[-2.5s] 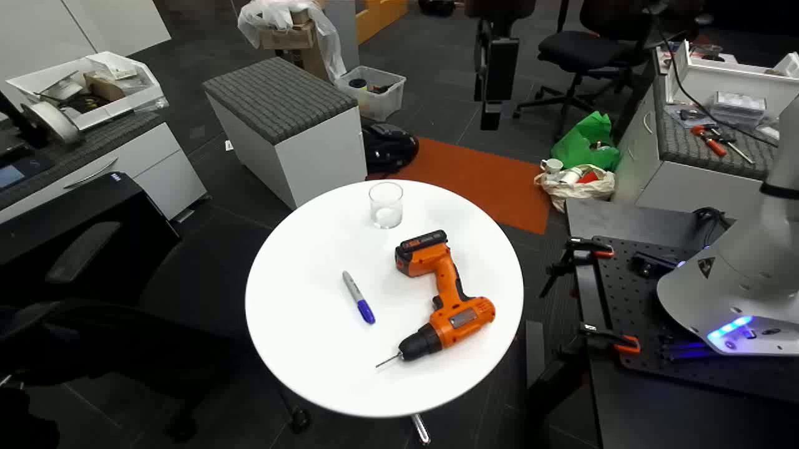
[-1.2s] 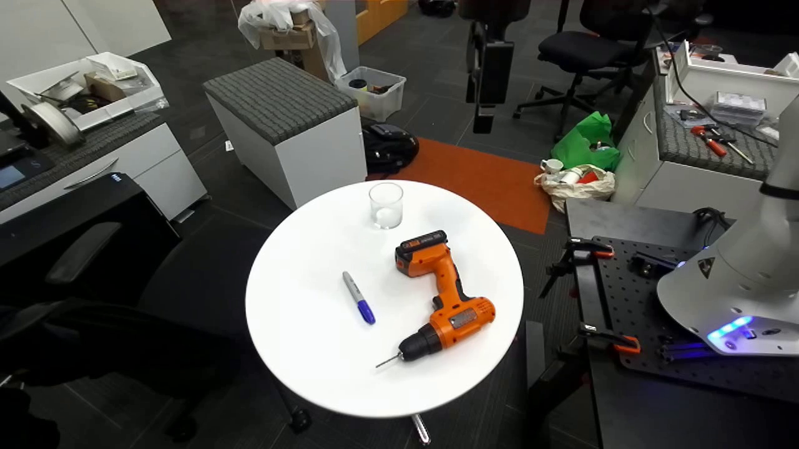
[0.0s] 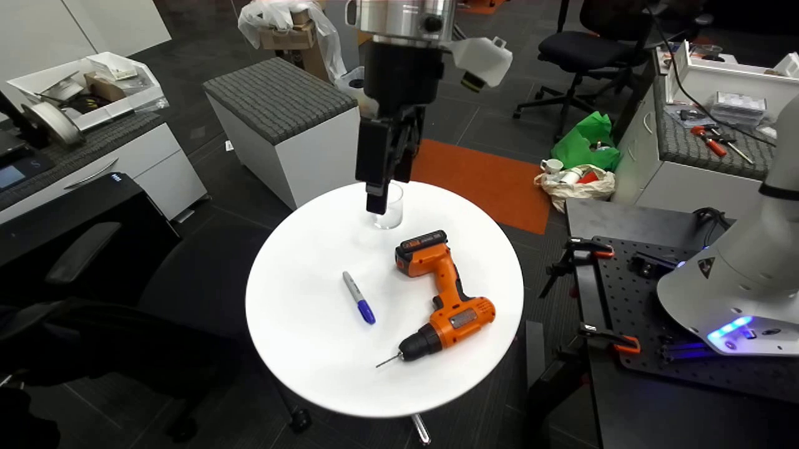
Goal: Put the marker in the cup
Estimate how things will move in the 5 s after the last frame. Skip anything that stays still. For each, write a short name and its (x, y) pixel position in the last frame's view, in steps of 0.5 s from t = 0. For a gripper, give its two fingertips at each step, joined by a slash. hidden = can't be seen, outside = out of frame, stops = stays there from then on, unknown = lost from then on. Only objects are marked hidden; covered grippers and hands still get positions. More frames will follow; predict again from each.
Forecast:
gripper: (398, 181)/(376, 209) (383, 211)/(348, 242) (368, 233)/(329, 264) (365, 241)/(327, 272) (367, 242)/(330, 272) (359, 256)/(324, 284) (354, 273)/(317, 300) (357, 275)/(318, 301) (358, 274)/(320, 297) (364, 280)/(328, 303) (366, 283)/(332, 306)

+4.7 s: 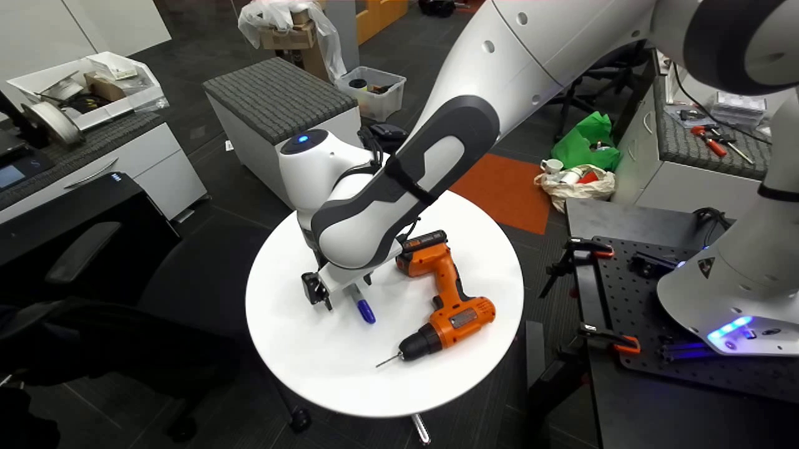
blue-capped marker: (358, 297) (358, 297) (358, 297) (354, 299) (347, 297) (344, 281) (349, 252) (356, 224) (364, 207) (374, 194) (388, 183)
gripper: (365, 282)/(330, 304) (364, 287)/(335, 305) (363, 291)/(340, 306) (356, 295)/(344, 302) (351, 295)/(343, 300) (343, 279)/(335, 284) (351, 247)/(343, 250) (359, 220)/(351, 222) (366, 202)/(358, 204) (378, 191)/(369, 191) (395, 178)/(387, 178)

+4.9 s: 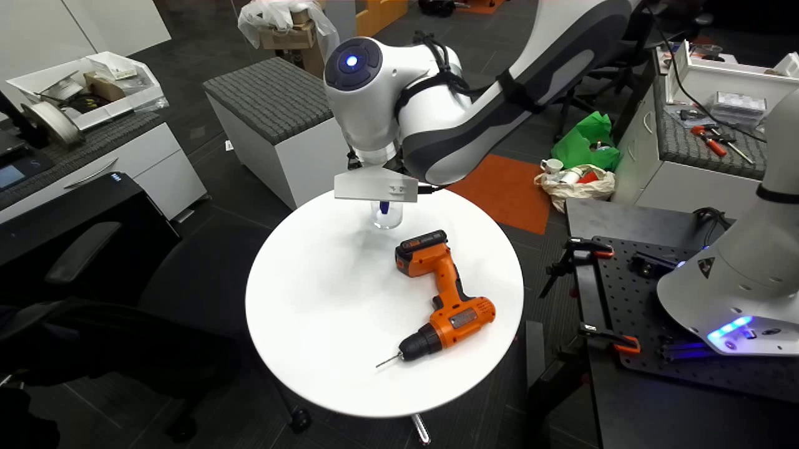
blue-capped marker: (383, 186) (397, 175) hidden hidden hidden hidden hidden hidden hidden hidden (388, 201)
gripper: (390, 182)/(382, 182) (408, 171)/(400, 171) (412, 163)/(404, 162) (406, 160)/(398, 159) (398, 158)/(391, 157) (391, 157)/(383, 156) (385, 167)/(377, 166) (384, 178)/(377, 178) (389, 183)/(374, 183) (396, 183)/(363, 181) (391, 176)/(356, 173)

